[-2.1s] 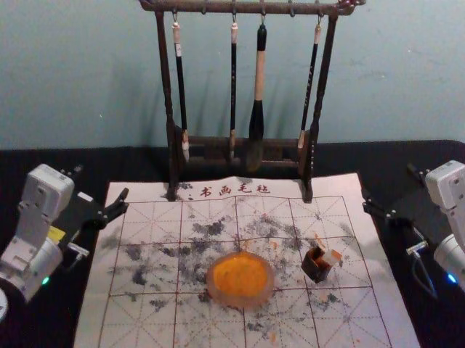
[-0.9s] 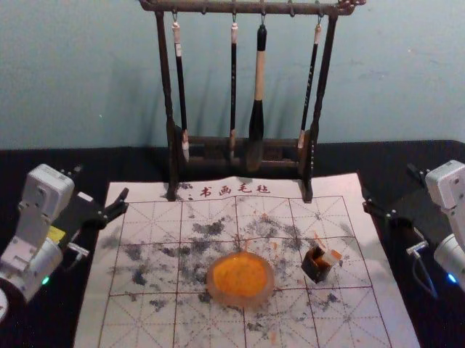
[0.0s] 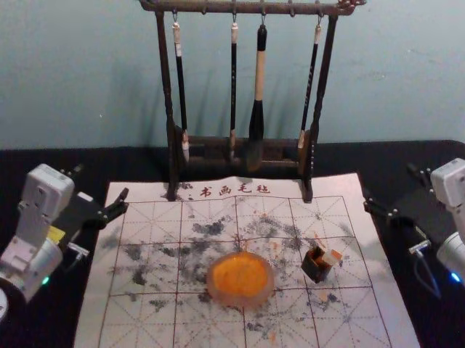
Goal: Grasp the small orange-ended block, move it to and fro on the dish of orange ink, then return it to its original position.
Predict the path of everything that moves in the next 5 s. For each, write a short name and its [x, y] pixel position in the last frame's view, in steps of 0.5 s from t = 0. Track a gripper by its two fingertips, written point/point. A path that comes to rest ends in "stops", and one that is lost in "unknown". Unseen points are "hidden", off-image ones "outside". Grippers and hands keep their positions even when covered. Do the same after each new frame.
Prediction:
robot's right gripper: [367, 188]/[408, 165] [373, 197]/[414, 171] [358, 253]/[392, 215] [341, 275]/[369, 236] [333, 268]/[360, 231] [327, 267]/[352, 231] [323, 269]/[347, 233] [324, 272]/[347, 236] stops

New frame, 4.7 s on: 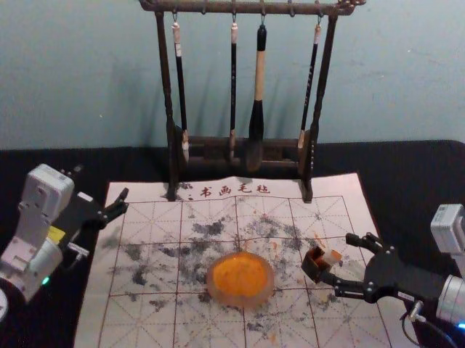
small orange-ended block: [326, 260] [326, 260] [326, 260] [327, 259] [327, 258] [328, 257] [331, 246] [324, 234] [302, 235] [280, 248] [267, 257]
robot's right gripper: [324, 272]/[347, 236] [327, 266]/[343, 241] [334, 258]/[339, 250] [337, 256]/[339, 252] [337, 256]/[339, 253] [339, 253]/[341, 249] [347, 243]/[349, 239] [343, 224]/[345, 219] [311, 230]/[313, 225] [286, 243]/[287, 238] [273, 251]/[274, 246]

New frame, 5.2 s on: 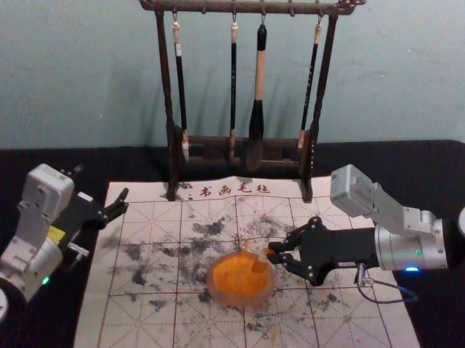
small orange-ended block: [263, 260] [256, 268] [247, 272] [251, 268] [254, 265] [253, 266] [251, 269] [250, 270] [255, 263] [259, 271] [252, 275]
robot's right gripper: [269, 254]/[270, 248] [261, 261]/[261, 256] [251, 267]/[252, 261] [251, 260]/[252, 254] [262, 257]/[262, 251] [266, 271]/[266, 265] [259, 275]/[259, 269] [257, 264]/[257, 259] [264, 255]/[264, 250] [266, 269]/[266, 264] [259, 273]/[259, 267]

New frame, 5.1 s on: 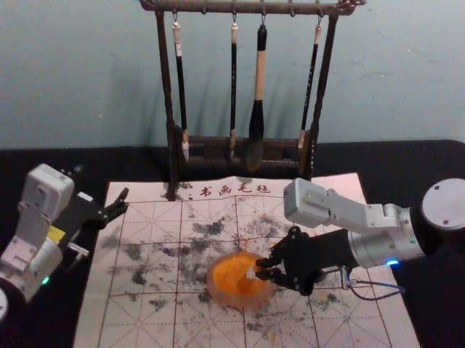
small orange-ended block: [251, 276] [254, 262] [259, 270] [253, 276] [251, 269] [256, 262] [260, 260] [275, 251] [308, 241] [330, 244] [334, 252]
robot's right gripper: [258, 271]/[258, 266] [261, 257]/[261, 252] [268, 266]/[268, 260] [258, 274]/[258, 268] [257, 261]/[257, 256] [264, 258]/[264, 252] [267, 256]/[267, 250] [282, 246]/[282, 241] [322, 233]/[323, 228] [345, 239]/[346, 234] [346, 249]/[346, 243]

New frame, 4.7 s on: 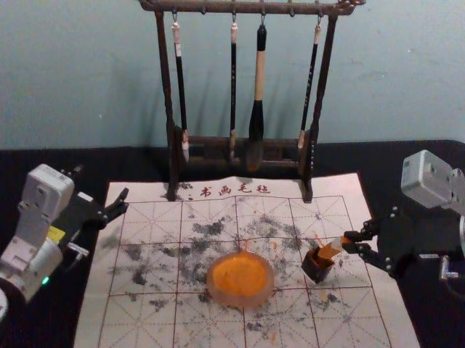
small orange-ended block: [334, 248] [334, 254] [333, 252] [332, 251] [329, 255] [326, 255] [324, 256] stops
robot's right gripper: [345, 243]/[346, 238] [345, 250]/[346, 245] [344, 247]/[345, 241] [341, 246]/[342, 241] [338, 251]/[339, 246] [334, 250]/[334, 245] [331, 253]/[331, 248] stops

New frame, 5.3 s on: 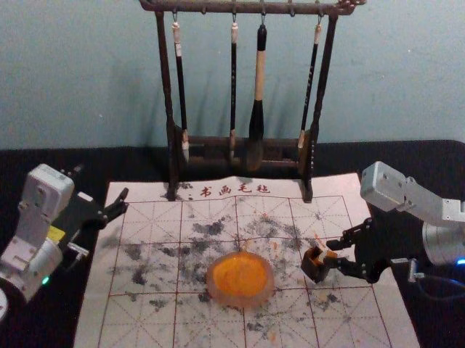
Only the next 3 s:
robot's right gripper: [326, 258]/[328, 246] [323, 269]/[329, 235] [320, 241]/[334, 197] [354, 186]/[391, 152] [368, 213]/[408, 185] stops

